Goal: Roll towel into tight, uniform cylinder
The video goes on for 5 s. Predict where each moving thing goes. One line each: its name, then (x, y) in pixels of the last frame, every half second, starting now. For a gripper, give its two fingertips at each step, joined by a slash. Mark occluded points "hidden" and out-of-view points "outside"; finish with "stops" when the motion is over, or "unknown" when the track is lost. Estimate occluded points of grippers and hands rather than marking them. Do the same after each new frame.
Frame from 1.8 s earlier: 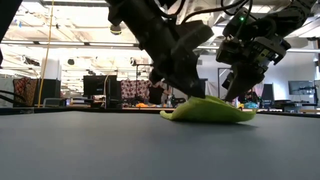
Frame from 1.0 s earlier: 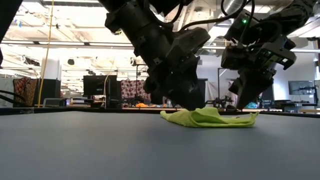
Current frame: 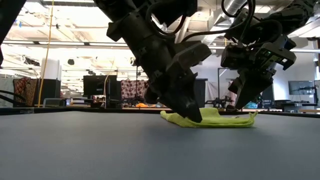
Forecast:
green towel: (209, 119) (207, 116) (207, 116) (207, 116) (207, 116) (209, 118) (211, 120) (212, 120) (212, 120) (235, 121) (240, 124)
robot's left gripper: (203, 111)/(205, 111) (203, 95)/(203, 95) (202, 94)/(202, 94) (200, 96)/(200, 96) (200, 96)/(200, 96) (194, 98)/(194, 98) (200, 103)/(200, 103) (206, 114)/(206, 114) (207, 114)/(207, 114) (207, 115)/(207, 115) (204, 120)/(204, 120)
robot's right gripper: (238, 105)/(238, 106) (238, 105)/(238, 106) (240, 105)/(240, 105) (246, 109)/(245, 109) (249, 126)/(248, 127) (264, 129)/(264, 130) (267, 130)/(266, 130) (263, 115)/(262, 116) (248, 102)/(246, 103) (286, 126)/(283, 127) (263, 83)/(261, 85)

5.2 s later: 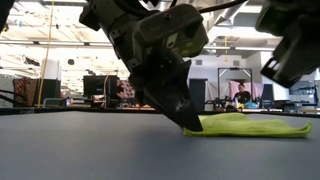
green towel: (242, 125) (242, 126) (242, 126) (243, 127) (244, 127) (246, 127) (250, 128) (252, 129) (254, 129) (256, 130) (260, 131)
robot's left gripper: (201, 122)/(201, 122) (203, 116)/(212, 110) (217, 101)/(227, 93) (214, 102)/(225, 95) stops
robot's right gripper: (280, 73)/(278, 76) (313, 77)/(291, 85) (302, 103)/(281, 105) (302, 129)/(281, 128) (294, 112)/(276, 113) (300, 129)/(288, 127) (308, 124)/(304, 124) outside/(308, 129) (319, 129)/(318, 129) outside outside

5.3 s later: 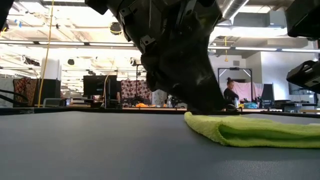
green towel: (263, 132) (264, 132) (264, 132) (263, 132) (260, 134) (259, 136) (259, 136) (259, 136) (259, 136) (258, 138) (258, 140)
robot's left gripper: (217, 99)/(226, 94) (229, 119)/(236, 118) (216, 134)/(220, 137) (211, 154)/(212, 154) (212, 135)/(212, 135) (208, 139)/(208, 139) (209, 138)/(209, 138) (210, 137)/(210, 137) (211, 137)/(211, 137) (206, 137)/(206, 137) (200, 137)/(201, 134)

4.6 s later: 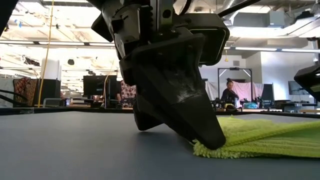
green towel: (258, 138) (260, 141) (271, 144) (275, 137) stops
robot's left gripper: (203, 137)/(203, 137) (198, 138)/(200, 132) (201, 142)/(207, 124) (220, 89)/(225, 80) (238, 77)/(246, 65) (232, 89)/(224, 85) (266, 94)/(286, 107) (266, 97)/(289, 103) (267, 106)/(283, 108) (255, 130)/(255, 130) (259, 109)/(259, 109)

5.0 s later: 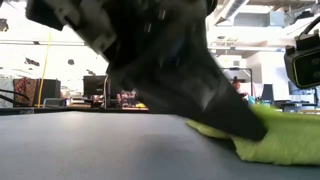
green towel: (275, 135) (275, 128) (274, 135) (273, 136) (271, 130) (270, 121) (270, 125) (271, 122) (271, 124) (268, 125) (264, 126)
robot's left gripper: (259, 109)/(259, 109) (240, 106)/(240, 106) (222, 124)/(222, 124) (222, 124)/(222, 124) (230, 117)/(230, 117) (242, 100)/(242, 100) (226, 118)/(226, 118) (223, 121)/(223, 121) (225, 119)/(225, 119) (230, 115)/(230, 115) (227, 117)/(227, 117)
robot's right gripper: outside outside outside outside outside outside outside outside (319, 58)/(312, 73) outside outside/(306, 103)

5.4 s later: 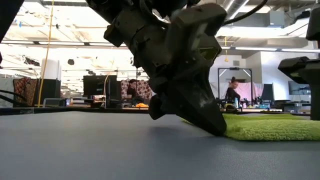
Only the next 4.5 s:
green towel: (262, 127) (262, 127) (262, 127) (262, 127) (264, 126) (267, 125) (267, 124) (265, 126) (269, 126) (270, 125)
robot's left gripper: (226, 117)/(228, 115) (252, 37)/(259, 23) (242, 82)/(249, 82) (234, 118)/(244, 128) (220, 129)/(228, 134) (230, 135)/(230, 135) (231, 112)/(231, 112) (212, 127)/(212, 127) (204, 129)/(210, 121) (224, 71)/(228, 62)
robot's right gripper: outside/(314, 125) outside/(319, 128) outside/(307, 126) outside/(306, 126) outside outside outside outside outside outside

